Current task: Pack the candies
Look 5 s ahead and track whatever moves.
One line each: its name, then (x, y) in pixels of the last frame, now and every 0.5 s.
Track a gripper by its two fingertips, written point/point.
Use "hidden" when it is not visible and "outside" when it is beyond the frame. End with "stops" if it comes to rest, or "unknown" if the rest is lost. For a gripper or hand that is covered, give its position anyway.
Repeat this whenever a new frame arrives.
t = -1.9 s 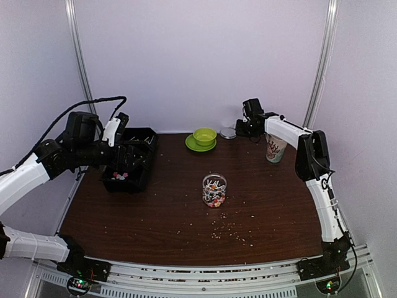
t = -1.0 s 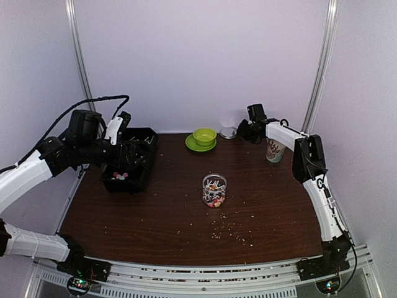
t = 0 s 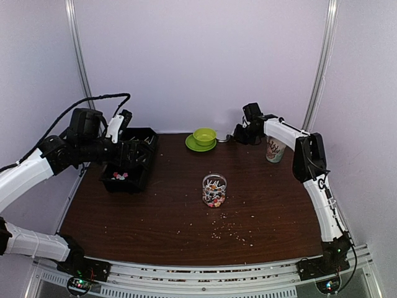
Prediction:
silver jar lid: (223, 137) (222, 137) (221, 137) (221, 137) (221, 137) (218, 139) (212, 146) (205, 161) (209, 173) (211, 178) (211, 178)
metal scoop: (231, 135) (232, 128) (232, 125) (231, 131) (230, 135) (226, 137) (220, 141) (216, 152) (223, 162) (238, 169) (251, 170)
green bowl: (205, 137) (205, 137) (205, 137) (205, 137) (205, 137) (201, 138) (193, 141) (185, 144) stops
green plate: (201, 142) (201, 142) (201, 142) (201, 142) (201, 142) (197, 144) (189, 147) (182, 149) stops
robot's left gripper: (128, 148)/(148, 154) (129, 147)/(149, 154) (137, 142)/(157, 148) (137, 138)/(158, 143) (137, 139)/(158, 145) (137, 141)/(158, 146) (137, 141)/(157, 147) (135, 143)/(155, 149) (134, 144)/(155, 152) (136, 146)/(156, 155) (136, 148)/(156, 157)
robot's right gripper: (235, 140)/(237, 141) (238, 133)/(240, 134) (232, 131)/(233, 131) (227, 137)/(229, 138) (232, 140)/(234, 141) (229, 139)/(231, 140) (222, 145)/(224, 145) (220, 158)/(222, 157) (222, 169)/(224, 169) (241, 166)/(242, 166) (255, 176)/(257, 176)

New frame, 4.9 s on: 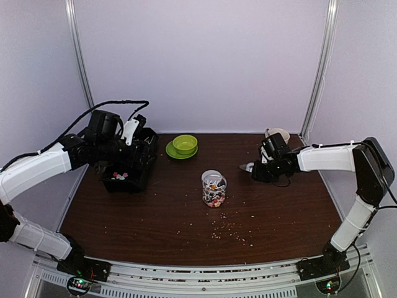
metal scoop: (251, 169) (254, 174) stops
clear jar of candies: (214, 191) (214, 191) (214, 191) (214, 191) (207, 194) (194, 200) (190, 201) stops
robot's right gripper: (253, 176)/(255, 177) (257, 182)/(260, 182) (255, 186)/(267, 184) (236, 155)/(254, 151) (221, 182)/(238, 174) (201, 188)/(217, 180) (205, 179)/(224, 173) (204, 175)/(223, 170) (202, 175)/(221, 171) (204, 178)/(223, 174) (203, 178)/(222, 174)

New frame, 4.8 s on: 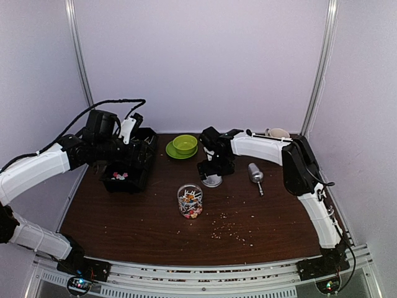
silver jar lid: (212, 180) (212, 180) (212, 180) (214, 178) (224, 166) (212, 170) (201, 175) (194, 185) (197, 187) (202, 186) (201, 189)
clear jar of candies: (190, 201) (190, 201) (190, 201) (190, 201) (190, 201) (190, 201) (190, 201) (191, 200) (196, 198) stops
robot's left gripper: (133, 147)/(154, 155) (133, 146)/(153, 155) (133, 147)/(153, 155) (134, 147)/(154, 155) (138, 158)/(158, 164) (144, 180)/(162, 192) (165, 194)/(177, 211) (177, 194)/(187, 212) (186, 192)/(194, 211) (191, 194)/(197, 213) (192, 195)/(198, 213)
robot's right gripper: (203, 178)/(222, 174) (203, 179)/(222, 175) (203, 181)/(222, 176) (205, 182)/(223, 177) (216, 167)/(235, 160) (205, 174)/(222, 163) (193, 182)/(210, 168) (187, 192)/(203, 178) (189, 193)/(205, 179) (195, 191)/(211, 178) (193, 196)/(210, 183)

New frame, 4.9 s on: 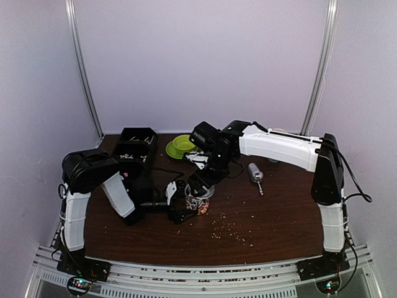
silver jar lid: (202, 189) (199, 189) (198, 190) (198, 190) (197, 190) (195, 187) (194, 186) (194, 185) (201, 186) (203, 188) (203, 188)
robot's right gripper: (194, 195)/(211, 182) (191, 196)/(207, 183) (189, 197)/(206, 184) (190, 198)/(206, 185) (189, 198)/(206, 185) (186, 194)/(206, 182) (188, 198)/(209, 186) (207, 199)/(228, 184) (216, 164)/(237, 154) (200, 168)/(211, 167) (196, 171)/(204, 171)

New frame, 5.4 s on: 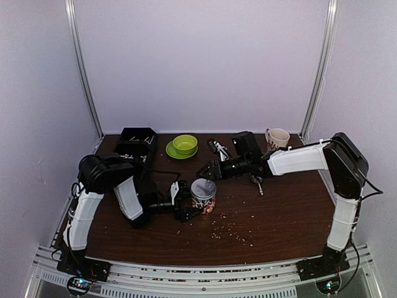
robot's right gripper: (197, 175)/(203, 174) (200, 178)/(203, 178) (204, 180)/(206, 180) (208, 182)/(210, 181) (215, 187)/(216, 187) (213, 184)/(217, 183) (195, 166)/(200, 165) (198, 179)/(201, 178) (202, 182)/(204, 181) (213, 185)/(214, 185) (222, 207)/(223, 206)

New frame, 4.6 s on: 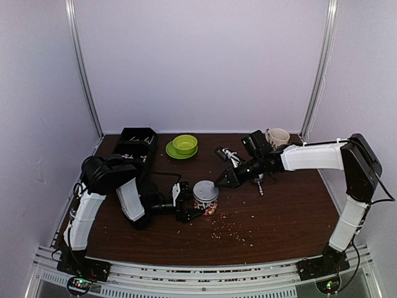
robot's right gripper: (215, 186)/(216, 186) (222, 205)/(224, 204) (206, 167)/(212, 164) (199, 177)/(204, 174) (202, 180)/(204, 179) (213, 183)/(215, 183) (218, 199)/(219, 198) (213, 173)/(217, 170) (199, 176)/(203, 174) (200, 180)/(203, 178) (204, 180)/(205, 179)

